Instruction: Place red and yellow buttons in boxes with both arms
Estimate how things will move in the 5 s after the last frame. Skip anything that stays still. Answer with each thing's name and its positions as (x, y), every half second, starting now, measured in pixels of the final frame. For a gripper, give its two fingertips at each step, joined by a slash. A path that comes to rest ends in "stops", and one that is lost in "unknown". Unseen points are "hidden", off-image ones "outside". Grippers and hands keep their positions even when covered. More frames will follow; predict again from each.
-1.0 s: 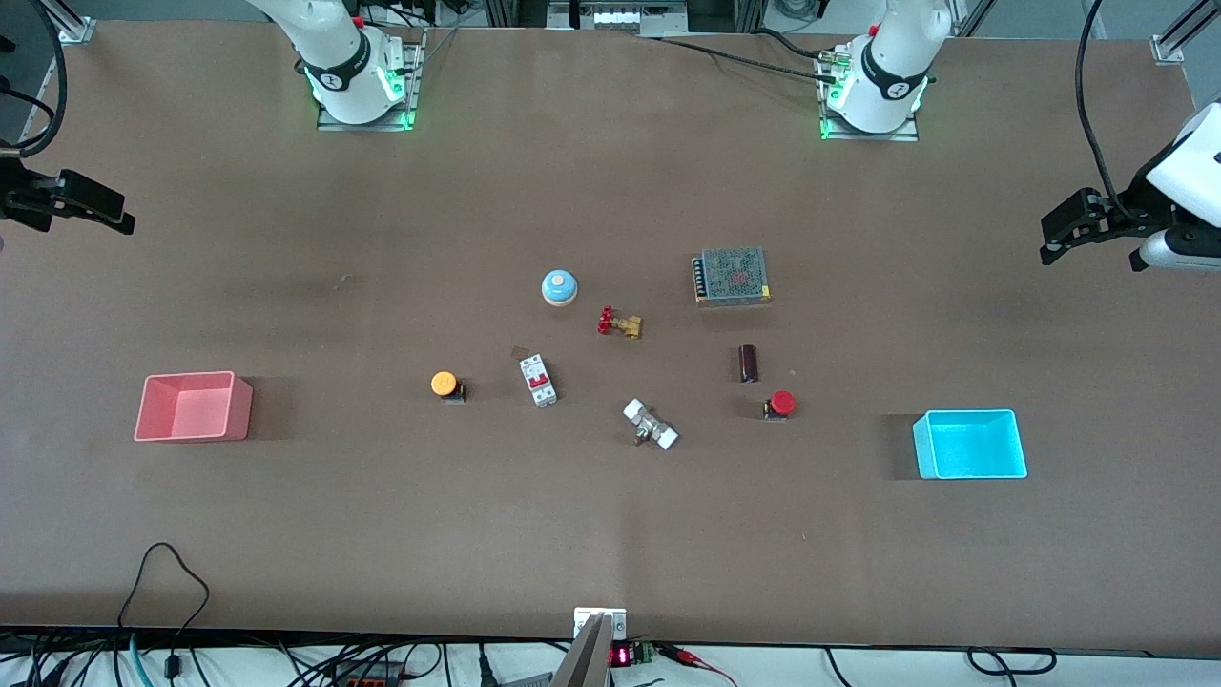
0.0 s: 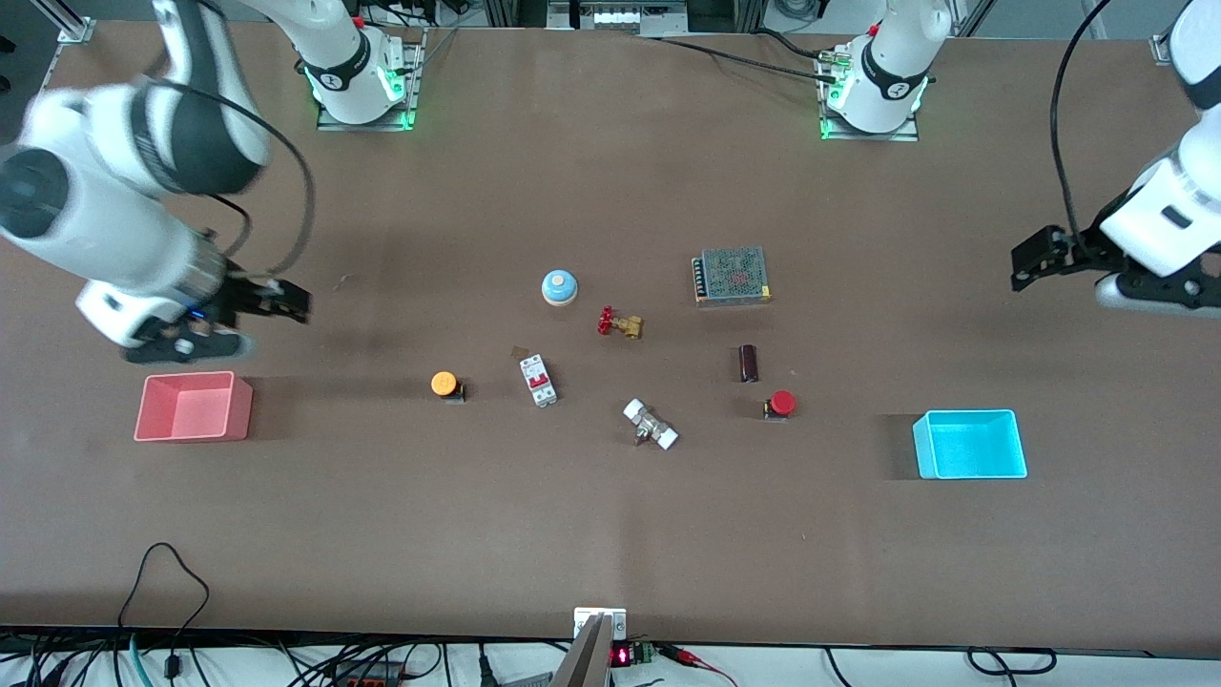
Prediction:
red push button: (778, 405) (778, 405) (778, 405) (778, 405) hidden hidden (784, 412) (866, 433) (922, 435) (979, 437) (963, 433)
robot's left gripper: (1017, 283)/(1095, 290) (918, 347)/(985, 352) (829, 388)/(888, 389) (768, 405)/(821, 402) (757, 408)/(807, 403) (764, 408)/(794, 405) (776, 414)/(799, 411) (857, 436)/(881, 432) (932, 443)/(957, 441) (969, 436)/(993, 435) (953, 436)/(978, 434)
robot's right gripper: (234, 322)/(298, 317) (342, 370)/(400, 365) (389, 391)/(444, 387) (408, 388)/(461, 386) (421, 386)/(473, 384) (419, 387)/(471, 386) (429, 388)/(463, 387) (435, 389)/(457, 388) (371, 404)/(395, 406) (212, 394)/(237, 399) (154, 384)/(180, 386)

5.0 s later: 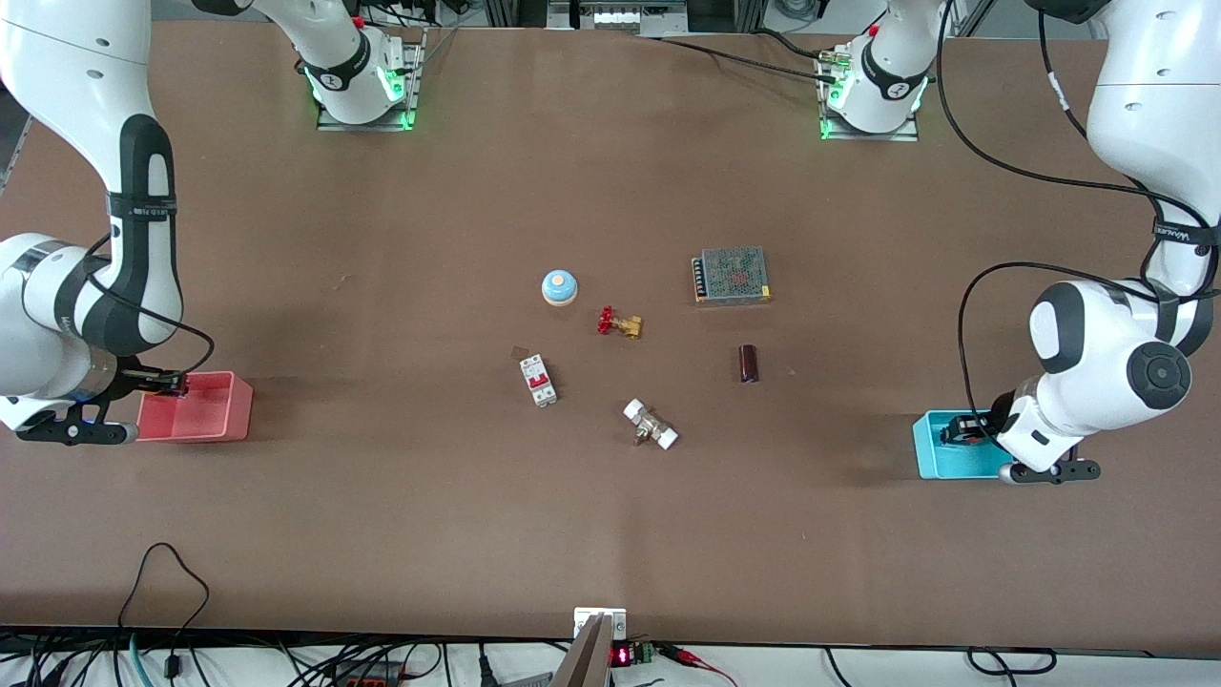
robot's left gripper: (953, 436)/(978, 434) (956, 450)/(1008, 447) (992, 429)/(1055, 427) (1047, 352)/(1125, 351) (1069, 297)/(1156, 296) (1063, 267)/(1153, 267) (1061, 249)/(1150, 252) (1058, 245)/(1144, 248) (1067, 242)/(1152, 244) stops
robot's right gripper: (154, 384)/(180, 386) (173, 392)/(198, 393) (179, 397)/(202, 398) (185, 398)/(208, 399) (191, 399)/(213, 400) (174, 402)/(222, 403) (144, 394)/(199, 391) (137, 379)/(198, 368) (110, 356)/(174, 342) (84, 305)/(155, 302) (48, 250)/(124, 251)

